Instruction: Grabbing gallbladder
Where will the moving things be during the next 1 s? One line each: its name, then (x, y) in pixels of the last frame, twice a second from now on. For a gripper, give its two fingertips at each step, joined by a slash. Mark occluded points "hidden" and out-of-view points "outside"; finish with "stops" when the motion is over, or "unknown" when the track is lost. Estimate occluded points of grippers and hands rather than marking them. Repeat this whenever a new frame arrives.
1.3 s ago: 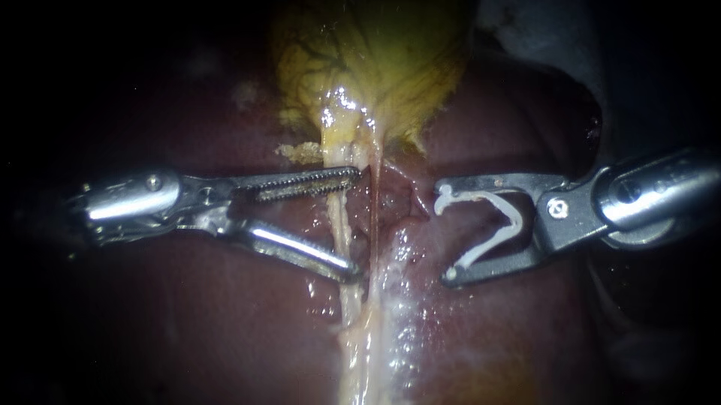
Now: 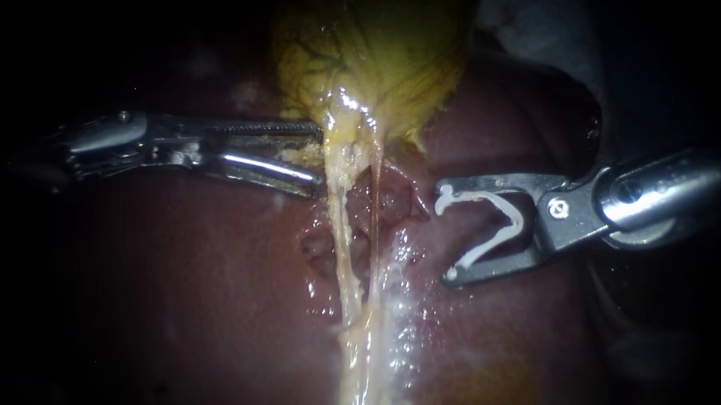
left gripper: (323, 132)/(323, 187) (331, 146)/(333, 166) (312, 130)/(312, 139)

